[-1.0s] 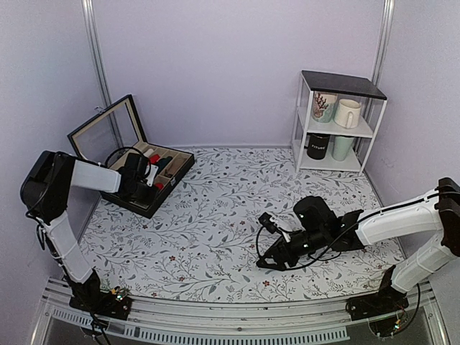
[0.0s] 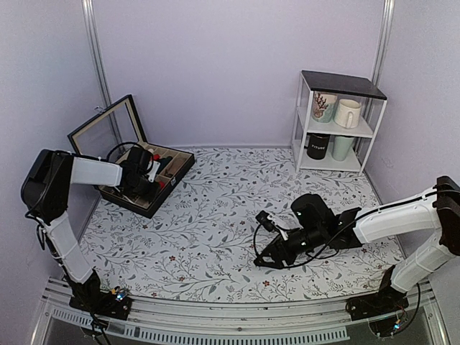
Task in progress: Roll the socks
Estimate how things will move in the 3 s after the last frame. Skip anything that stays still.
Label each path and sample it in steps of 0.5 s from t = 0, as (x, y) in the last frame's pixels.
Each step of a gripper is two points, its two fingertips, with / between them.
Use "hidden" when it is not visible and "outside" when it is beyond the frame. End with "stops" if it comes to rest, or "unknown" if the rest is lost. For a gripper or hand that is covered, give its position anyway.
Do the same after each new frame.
robot's left gripper: (148, 190)/(157, 194) (145, 179)/(155, 184) (149, 174)/(152, 175) (153, 188)/(153, 188) (144, 185)/(154, 190) (137, 154)/(162, 164) (146, 166)/(169, 179)
robot's right gripper: (255, 262)/(263, 253) (254, 262)/(261, 254) (252, 260)/(260, 252) (252, 260)/(260, 252) (252, 260)/(260, 252) (252, 240)/(269, 226) (269, 204)/(296, 202)

